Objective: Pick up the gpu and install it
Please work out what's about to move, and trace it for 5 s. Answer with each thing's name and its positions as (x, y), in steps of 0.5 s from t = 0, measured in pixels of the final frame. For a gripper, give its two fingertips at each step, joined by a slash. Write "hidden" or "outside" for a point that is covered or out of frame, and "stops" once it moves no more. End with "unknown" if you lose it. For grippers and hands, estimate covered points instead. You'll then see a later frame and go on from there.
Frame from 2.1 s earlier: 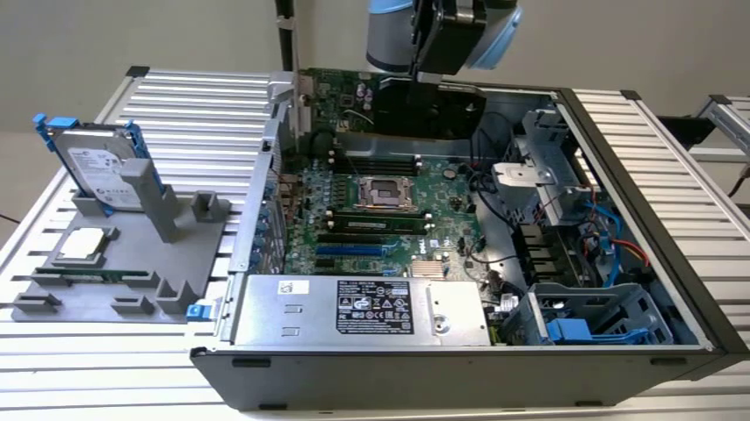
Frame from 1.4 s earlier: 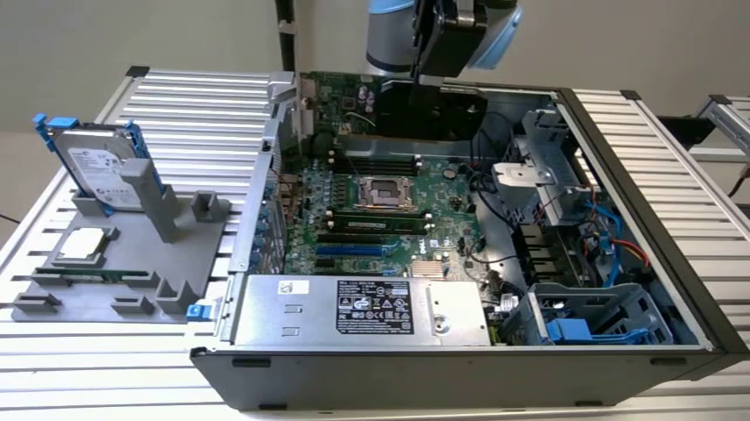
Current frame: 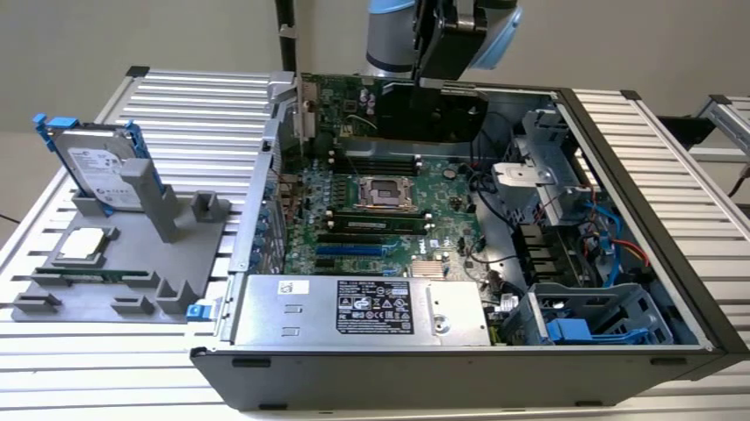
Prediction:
graphics card with black cooler: (394, 109) (394, 109) (394, 110) (396, 113) (396, 118) (396, 121) (396, 124) (396, 126) stops
gripper: (421, 99)/(421, 99) (421, 99)/(421, 99) (421, 99)/(421, 99) (423, 103)/(423, 103) (423, 107)/(423, 107) (422, 111)/(422, 111) (422, 115)/(422, 115) (421, 118)/(421, 118) stops

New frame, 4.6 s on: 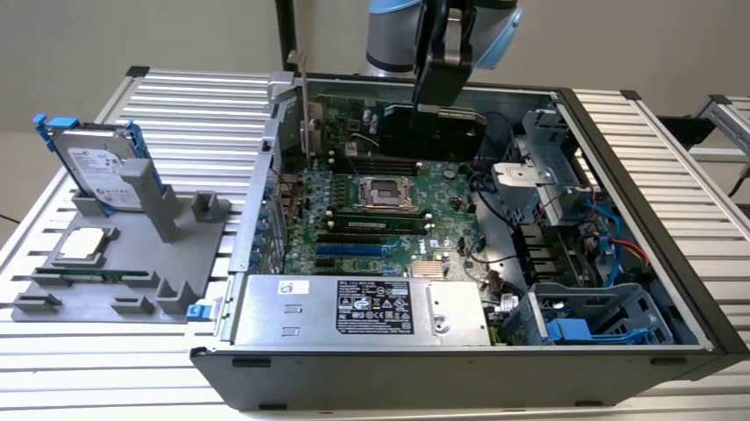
graphics card with black cooler: (396, 130) (395, 132) (395, 134) (395, 137) (394, 139) (394, 141) stops
gripper: (421, 121)/(421, 121) (420, 123)/(420, 123) (420, 126)/(420, 126) (419, 128)/(419, 128) (419, 131)/(419, 131) (418, 133)/(418, 133) (418, 135)/(418, 135) stops

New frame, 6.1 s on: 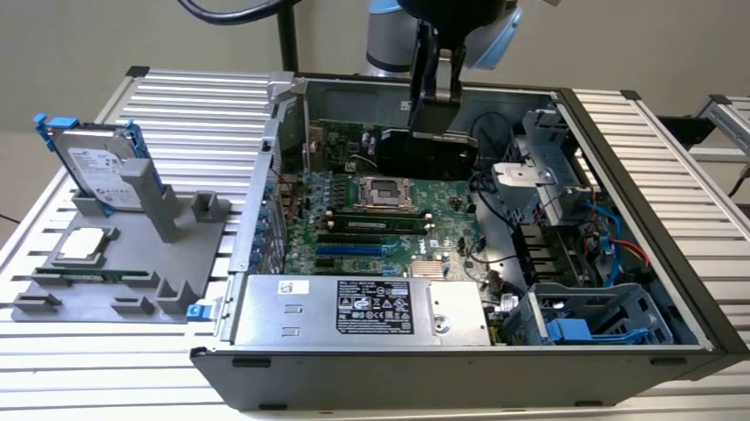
graphics card with black cooler: (393, 151) (392, 153) (392, 155) (391, 157) (390, 158) (390, 158) (390, 159) (390, 163) (390, 165) stops
gripper: (416, 144)/(416, 144) (416, 146)/(416, 146) (415, 148)/(415, 148) (415, 152)/(415, 152) (414, 152)/(414, 152) (414, 152)/(414, 152) (414, 152)/(414, 152) (413, 157)/(413, 157) stops

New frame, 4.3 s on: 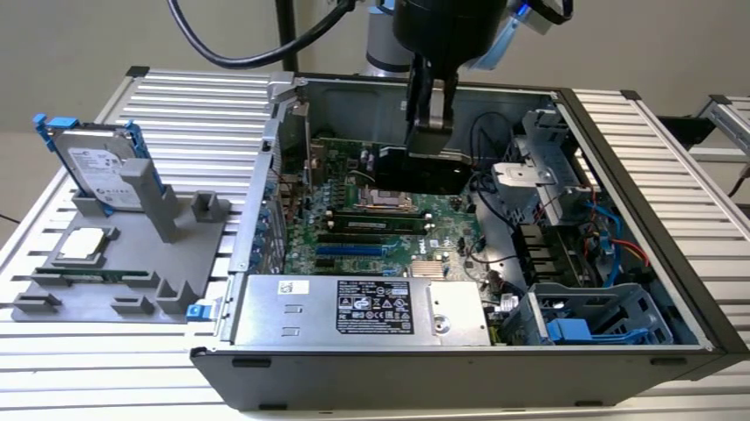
graphics card with black cooler: (389, 166) (389, 168) (389, 170) (389, 171) (389, 172) (388, 174) (388, 175) (388, 176) stops
gripper: (413, 161)/(413, 161) (412, 162)/(412, 162) (412, 164)/(412, 164) (411, 166)/(411, 166) (411, 167)/(411, 167) (411, 169)/(411, 169) (410, 170)/(410, 170) (410, 171)/(410, 171) stops

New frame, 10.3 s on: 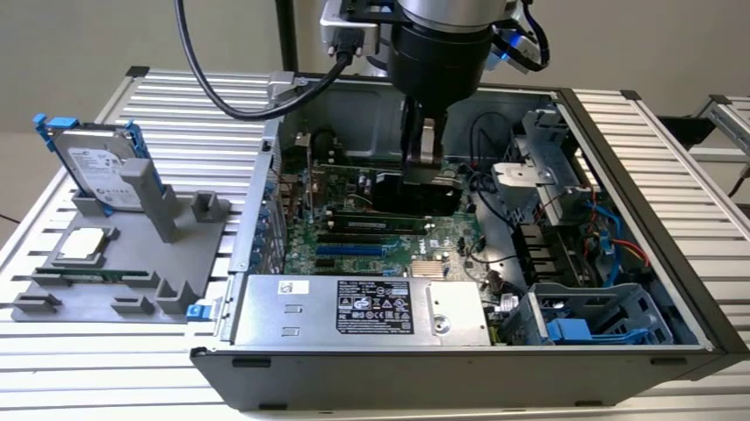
graphics card with black cooler: (386, 191) (384, 195) (382, 199) (382, 201) (381, 203) (381, 205) stops
gripper: (407, 186)/(407, 186) (406, 190)/(406, 190) (404, 194)/(404, 194) (402, 197)/(402, 197) (402, 199)/(402, 199) (401, 201)/(401, 201) (401, 203)/(401, 203) stops

